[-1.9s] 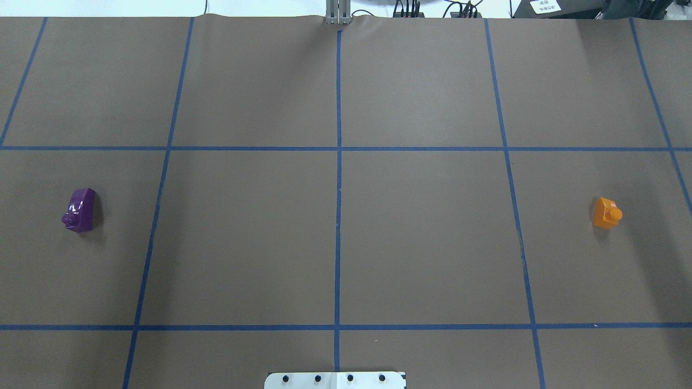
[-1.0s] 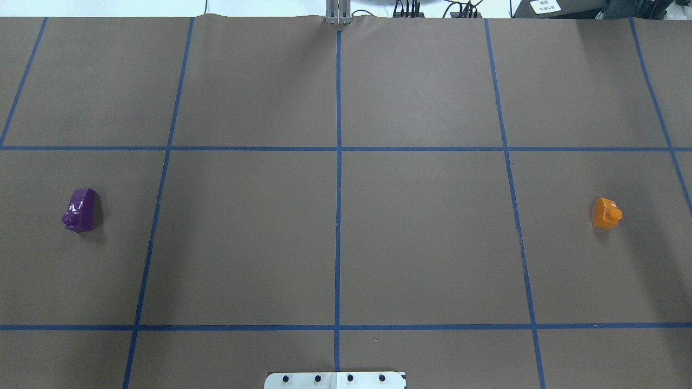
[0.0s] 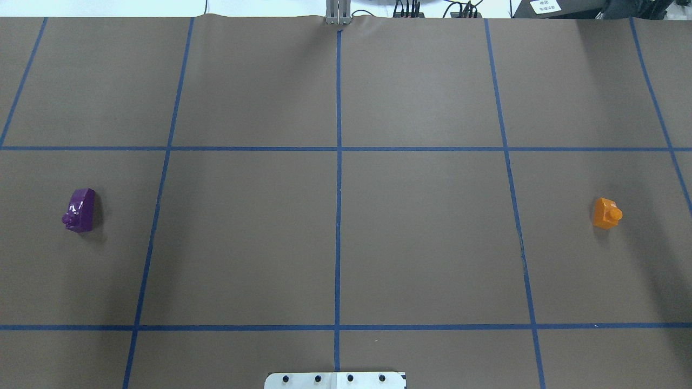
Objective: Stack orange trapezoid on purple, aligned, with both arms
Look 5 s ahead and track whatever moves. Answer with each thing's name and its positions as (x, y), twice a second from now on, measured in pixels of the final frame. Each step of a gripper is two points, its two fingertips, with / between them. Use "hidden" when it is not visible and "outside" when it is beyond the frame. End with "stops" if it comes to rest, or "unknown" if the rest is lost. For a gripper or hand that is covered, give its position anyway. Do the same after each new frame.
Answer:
purple trapezoid block: (79, 210) (79, 210) (79, 210) (79, 210) (80, 210) (80, 211) (80, 211) (117, 191) (201, 180) (280, 190) (321, 201)
robot's left gripper: outside outside/(1, 176) (27, 204)/(68, 203) (53, 208)/(93, 207) (64, 205)/(98, 205) (73, 208)/(90, 208) (75, 208)/(90, 208) (106, 191)/(121, 191) (197, 176)/(212, 177) (277, 186)/(293, 188) (321, 199)/(336, 200)

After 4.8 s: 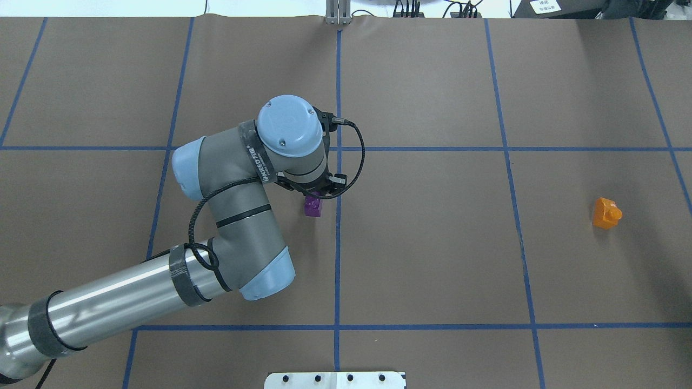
purple trapezoid block: (314, 196) (333, 210) (336, 214) stops
robot's left gripper: (310, 192)/(325, 194) (329, 208)/(344, 210) (331, 212)/(346, 213) (331, 214)/(346, 215) (330, 215)/(346, 216) (320, 209)/(361, 213) (260, 188)/(302, 199) (114, 151)/(151, 174) (64, 134)/(100, 159) stops
robot's right gripper: outside outside outside outside outside outside (688, 159)/outside (635, 169)/(676, 168) (595, 189)/(632, 195) (594, 204)/(628, 209) (594, 211)/(624, 215)

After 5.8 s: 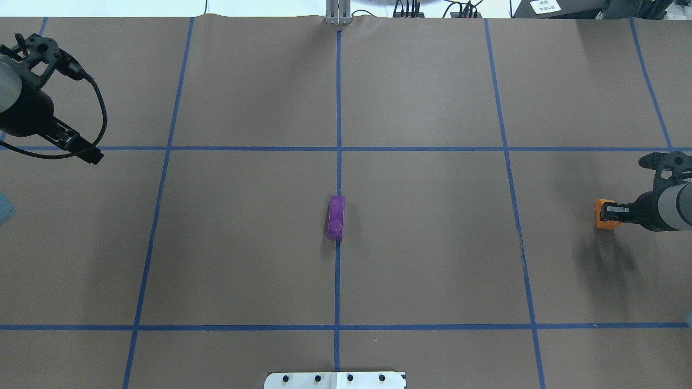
orange trapezoid block: (608, 214) (573, 196) (500, 158) (410, 176) (352, 198) (343, 205) (335, 213) (334, 216) stops
robot's left gripper: (62, 134)/(98, 159) outside/(35, 147) outside outside outside stops
robot's right gripper: (596, 215)/(610, 217) (566, 199)/(580, 200) (488, 158)/(503, 159) (395, 175)/(411, 176) (322, 201)/(339, 203) (320, 208)/(336, 210) (324, 213)/(340, 215) (324, 217)/(340, 219) (324, 221)/(339, 222) stops

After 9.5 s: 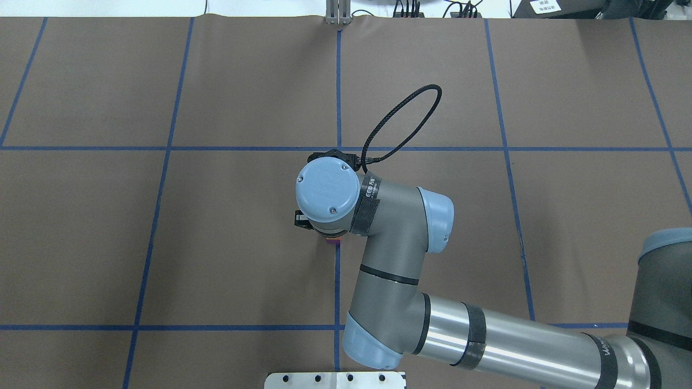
robot's right gripper: (324, 227)/(339, 227) (313, 224)/(347, 225) (309, 217)/(353, 218) (356, 164)/(405, 163) (492, 98)/(538, 89) (650, 102)/outside outside outside outside outside outside

